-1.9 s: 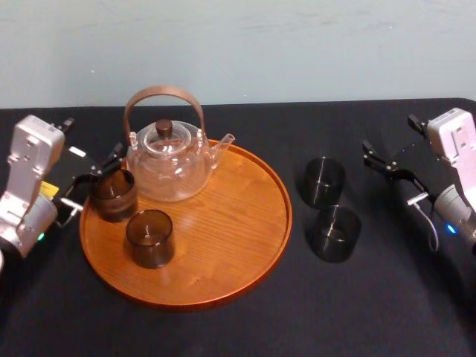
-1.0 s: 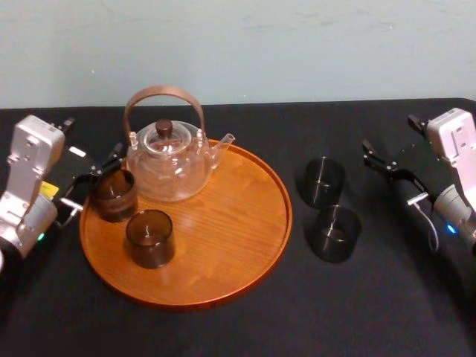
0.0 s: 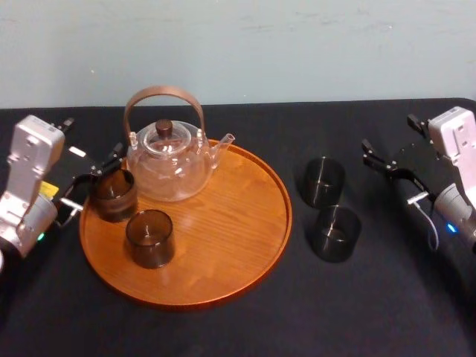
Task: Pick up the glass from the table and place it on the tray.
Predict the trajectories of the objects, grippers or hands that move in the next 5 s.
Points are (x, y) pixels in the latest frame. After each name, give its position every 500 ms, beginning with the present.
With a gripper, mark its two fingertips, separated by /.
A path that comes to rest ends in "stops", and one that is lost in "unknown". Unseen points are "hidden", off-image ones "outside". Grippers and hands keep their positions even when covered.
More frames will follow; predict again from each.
robot's right gripper: (367, 140)/(409, 119) (368, 142)/(409, 122) (368, 160)/(407, 140) (369, 196)/(403, 169) (363, 232)/(390, 199) (357, 245)/(381, 211) (348, 249)/(371, 215) (336, 247)/(359, 214) (326, 242)/(349, 209) (321, 239)/(344, 206) (322, 237)/(343, 207)

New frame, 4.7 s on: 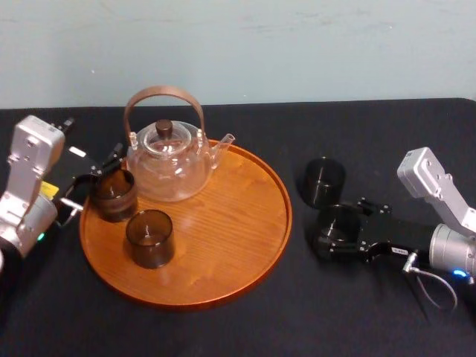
smoky glass cup: (335, 234) (336, 231) (334, 224) (307, 211) (266, 215) (236, 227) (228, 236) (227, 239) stops
robot's right gripper: (321, 239)/(344, 207) (322, 237)/(343, 207) (322, 230)/(342, 200) (295, 213)/(315, 181) (249, 224)/(265, 188) (218, 237)/(233, 199) (214, 247)/(229, 210) (213, 251)/(229, 215) (213, 253)/(230, 215) (213, 253)/(231, 214) (222, 253)/(238, 213)

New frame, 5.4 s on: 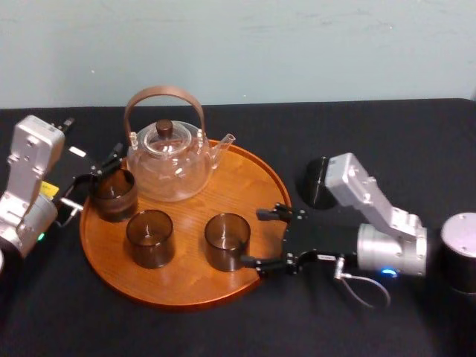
robot's right gripper: (242, 256)/(257, 215) (279, 244)/(297, 204) (316, 200)/(343, 170) (345, 178)/(377, 153) (339, 194)/(369, 170) (336, 198)/(365, 174) (324, 193)/(353, 169) (312, 190)/(340, 166) (303, 187)/(331, 163) stops

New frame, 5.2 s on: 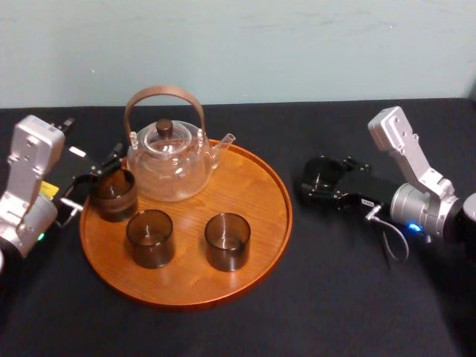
smoky glass cup: (322, 181) (324, 160) (302, 158) (275, 162) (256, 167) (250, 175) (249, 181) (249, 185) (248, 187) stops
robot's right gripper: (305, 185)/(331, 162) (308, 163)/(334, 139) (286, 161)/(309, 132) (252, 172)/(271, 140) (239, 174)/(259, 143) (235, 183)/(254, 153) (233, 188)/(253, 159) (233, 193)/(253, 164) (232, 195)/(252, 167) stops

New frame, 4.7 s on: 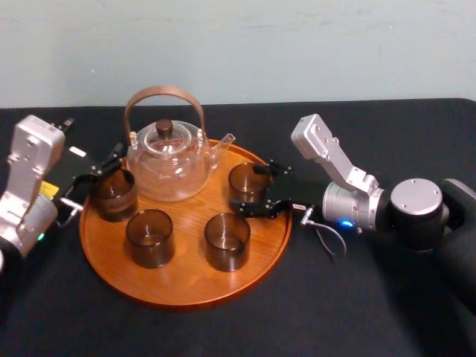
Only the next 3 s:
robot's right gripper: (232, 199)/(254, 168) (237, 196)/(259, 165) (262, 200)/(283, 167) (297, 190)/(320, 157) (336, 166)/(370, 139) (349, 174)/(387, 151) (347, 180)/(384, 159)

